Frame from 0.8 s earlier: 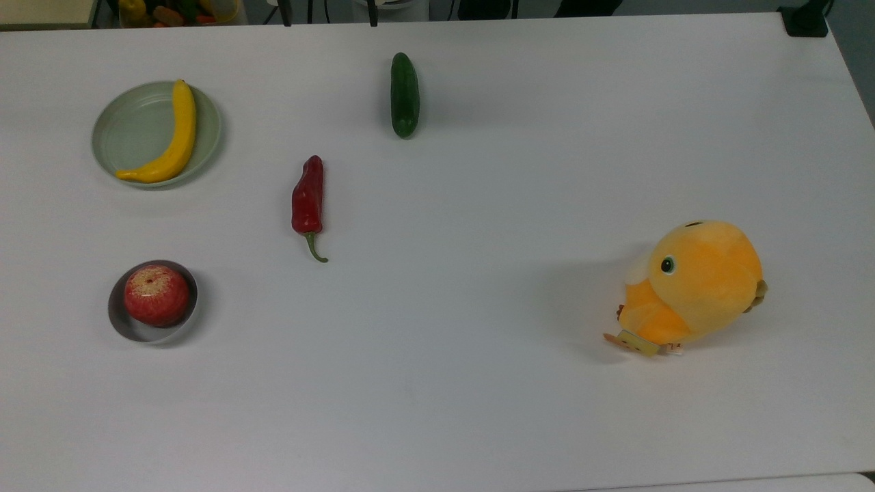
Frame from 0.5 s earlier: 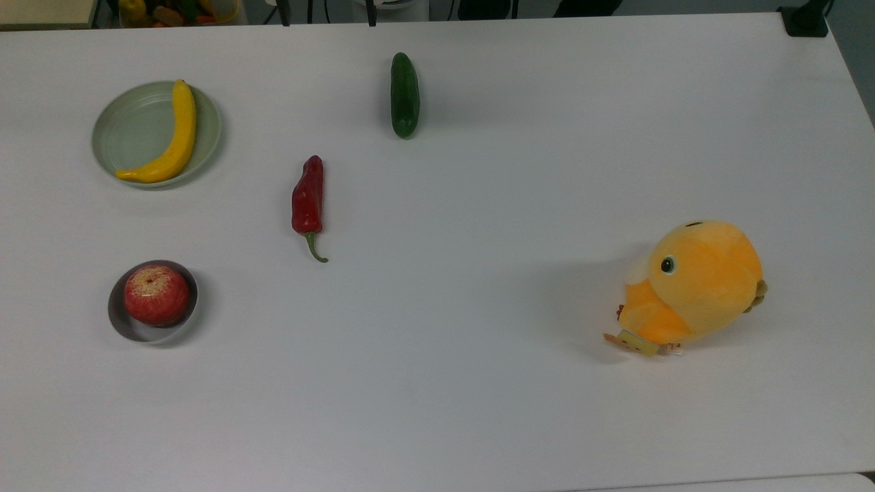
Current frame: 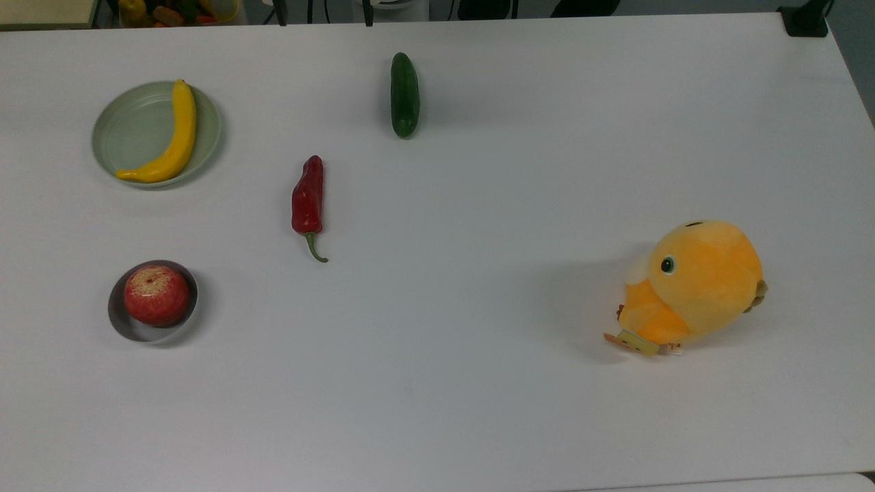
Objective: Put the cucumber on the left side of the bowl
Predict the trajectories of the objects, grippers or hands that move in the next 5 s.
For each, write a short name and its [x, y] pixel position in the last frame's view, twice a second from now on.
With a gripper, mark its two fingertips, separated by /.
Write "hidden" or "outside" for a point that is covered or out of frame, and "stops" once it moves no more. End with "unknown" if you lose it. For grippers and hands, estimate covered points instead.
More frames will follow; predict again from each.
green cucumber: [405, 96] [405, 96] [405, 96] [405, 96] [405, 96] [405, 96] [395, 94] [391, 96] [364, 111] [316, 146] [255, 228]
black two-finger gripper: [283, 25]/[369, 26] [291, 25]/[374, 22] [317, 44]/[391, 31] [352, 65]/[417, 47] [366, 92]/[427, 74] [365, 116]/[423, 102] [379, 115]/[411, 107] [378, 116]/[409, 109] [346, 129]/[382, 125] [293, 161]/[332, 158] [230, 242]/[270, 240]

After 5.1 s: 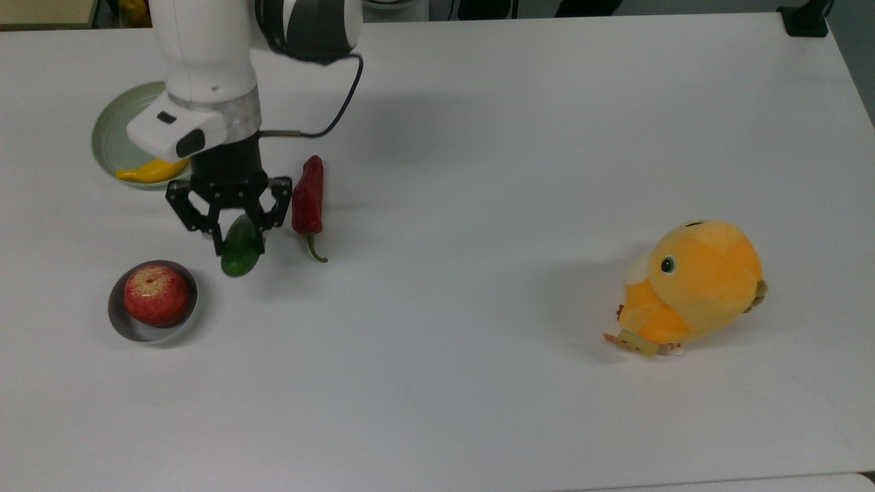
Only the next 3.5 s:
green cucumber: [246, 241] [231, 275] [234, 290] stops
black two-finger gripper: [220, 254]/[261, 253] [208, 292]/[249, 290] [193, 303]/[256, 300] [172, 299]/[253, 298] [161, 200]/[251, 200] [165, 96]/[257, 100] outside outside

